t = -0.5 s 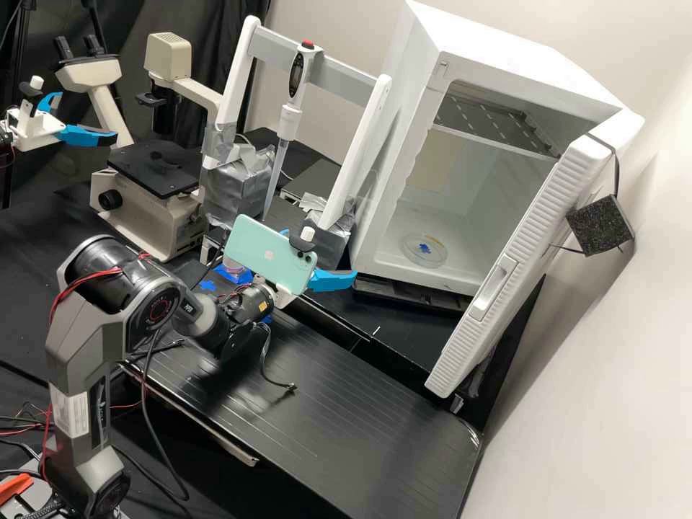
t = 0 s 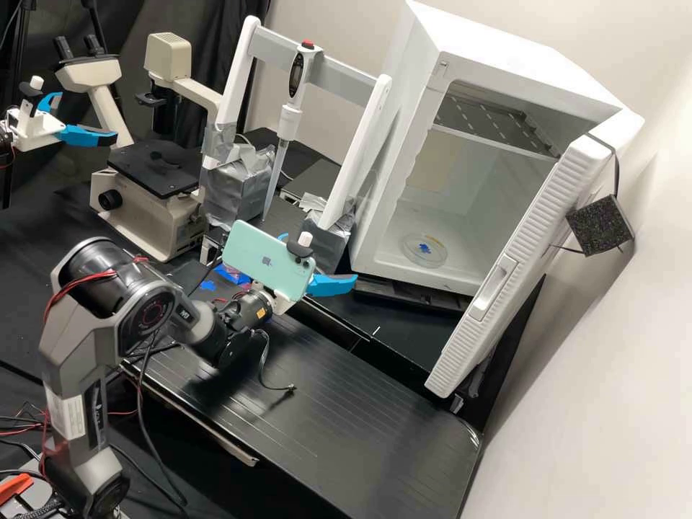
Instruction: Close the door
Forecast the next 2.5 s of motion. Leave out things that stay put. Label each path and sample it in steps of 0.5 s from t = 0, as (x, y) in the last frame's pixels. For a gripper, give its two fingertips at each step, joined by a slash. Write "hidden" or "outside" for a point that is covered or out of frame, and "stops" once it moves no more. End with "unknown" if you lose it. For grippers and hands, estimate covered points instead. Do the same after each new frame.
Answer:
white incubator door: (531, 256) (531, 256) (531, 256) (531, 256) (516, 234) (497, 205)
right gripper: (289, 234)/(358, 276) (344, 248)/(414, 319) (431, 293)/(495, 386) (437, 284)/(504, 370) (393, 252)/(465, 326) (336, 214)/(413, 275)

